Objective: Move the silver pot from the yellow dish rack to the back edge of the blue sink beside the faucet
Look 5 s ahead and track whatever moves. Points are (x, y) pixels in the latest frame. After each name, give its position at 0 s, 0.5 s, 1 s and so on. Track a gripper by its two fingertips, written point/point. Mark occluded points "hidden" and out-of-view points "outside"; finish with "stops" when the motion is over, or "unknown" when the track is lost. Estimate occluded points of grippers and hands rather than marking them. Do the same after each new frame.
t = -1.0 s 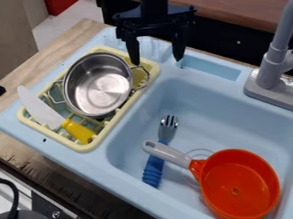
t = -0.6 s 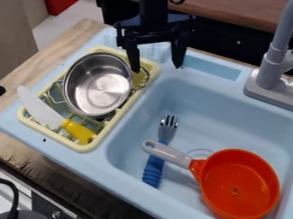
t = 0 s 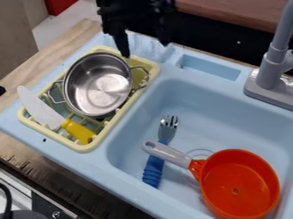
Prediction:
silver pot: (98, 85) (98, 85) (98, 85) (98, 84) (98, 80) (95, 74) (99, 68) (136, 69) (189, 74) (208, 70) (212, 67)
black robot gripper: (126, 58)/(165, 46) (116, 60)/(143, 43) (105, 63)/(120, 41) (101, 67)/(110, 45) (107, 67)/(111, 60) (106, 60)/(110, 53) (109, 54)/(113, 47) (132, 59)/(135, 52) (170, 73)/(174, 66) (187, 64)/(192, 57) (190, 61)/(196, 54)

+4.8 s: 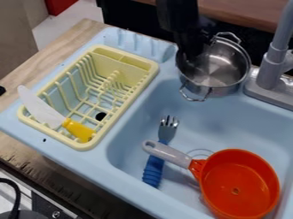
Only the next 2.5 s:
black robot gripper: (191, 62)/(196, 55) (190, 59)/(194, 53) (190, 56)/(184, 46) (158, 69)/(169, 55) (127, 82)/(155, 63) (102, 92)/(143, 70)

